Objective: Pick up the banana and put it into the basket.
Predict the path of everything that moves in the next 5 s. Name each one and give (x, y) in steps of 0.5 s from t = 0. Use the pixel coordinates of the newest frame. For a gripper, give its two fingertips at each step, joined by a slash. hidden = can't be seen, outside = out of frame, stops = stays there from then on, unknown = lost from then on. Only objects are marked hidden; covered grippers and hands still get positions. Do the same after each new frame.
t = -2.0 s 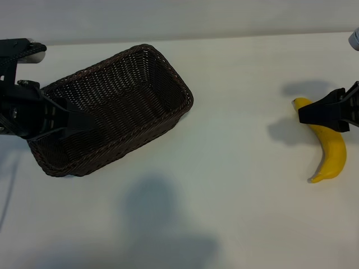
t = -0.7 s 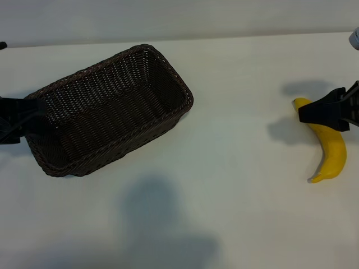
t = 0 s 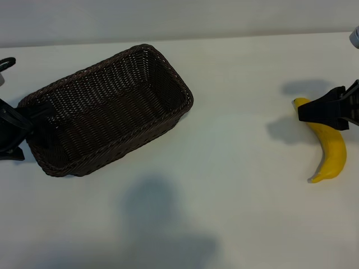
dark brown wicker basket: (107, 110) (107, 110) (107, 110) (107, 110) (111, 107) (121, 98) (130, 87) (167, 105) (191, 109) (191, 112) (192, 113)
robot's left gripper: (22, 154)/(44, 143) (27, 149)/(48, 136) (37, 156)/(57, 144) (46, 151)/(53, 147) (46, 149)/(53, 144) (56, 105)/(63, 102) (65, 94)/(72, 93) (104, 107)/(110, 106) (130, 115)/(136, 114) (129, 118)/(135, 117) (130, 119)/(136, 118)

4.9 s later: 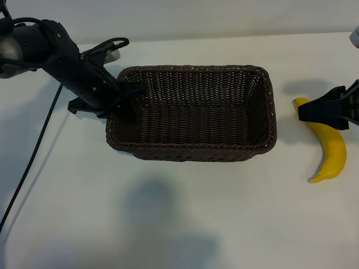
robot's left gripper: (130, 119)/(136, 118) (125, 115)/(142, 111) (102, 92)/(123, 91) (58, 61)/(81, 60) outside/(21, 71) outside outside outside outside outside outside
robot's right gripper: (303, 114)/(320, 112) (303, 114)/(320, 112) (303, 114)/(320, 112) (303, 114)/(320, 112) (303, 114)/(320, 112) (303, 114)/(320, 112) (303, 114)/(320, 112) (303, 114)/(320, 112) (303, 114)/(320, 112) (303, 114)/(320, 112) (309, 103)/(327, 102)

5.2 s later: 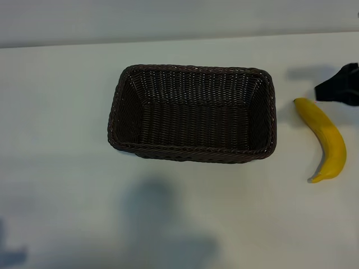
yellow banana: (326, 139) (326, 139) (326, 139) (326, 139) (326, 139) (325, 139) (326, 138) (343, 103) (319, 86) (278, 86) (236, 87)
robot's right gripper: (320, 94)/(339, 93) (341, 102)/outside (338, 115)/outside (323, 112)/(347, 110) (318, 123)/(340, 119) (314, 133)/(336, 129) (317, 135)/(335, 131) (337, 102)/(357, 96) (309, 80)/(329, 74) (242, 90)/(260, 79) (212, 92)/(212, 70)

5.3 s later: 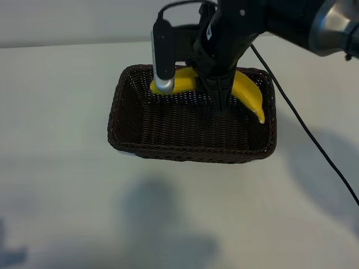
yellow banana: (212, 87) (209, 104) (199, 109) (190, 105) stops
robot's right gripper: (201, 91)/(198, 70) (197, 111)/(194, 93) (195, 111)/(192, 91) (196, 115)/(195, 92) (223, 89)/(228, 66) (275, 62)/(295, 52) (330, 73)/(355, 73) outside outside outside outside

